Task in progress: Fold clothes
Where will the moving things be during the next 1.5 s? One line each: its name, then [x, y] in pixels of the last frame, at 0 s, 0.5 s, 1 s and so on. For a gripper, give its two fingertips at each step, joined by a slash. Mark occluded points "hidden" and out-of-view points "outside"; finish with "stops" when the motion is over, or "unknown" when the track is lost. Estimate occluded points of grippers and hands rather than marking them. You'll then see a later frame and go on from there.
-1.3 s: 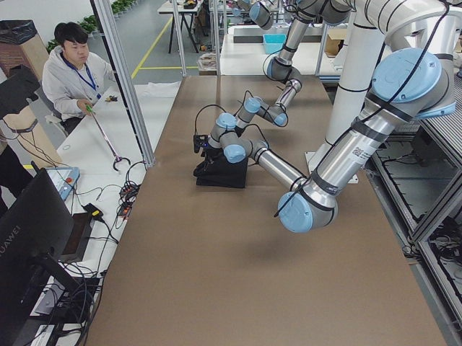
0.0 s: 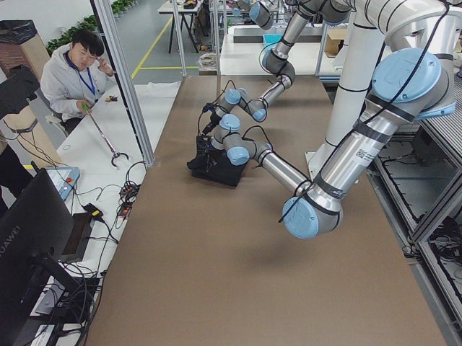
left gripper: [209, 172]/[206, 169] [204, 193]/[201, 192] [193, 229]/[190, 227] [177, 276]/[174, 272]
right gripper: [205, 135]/[203, 133] [209, 134]/[207, 133] [214, 119]/[212, 118] [221, 92]/[218, 91]

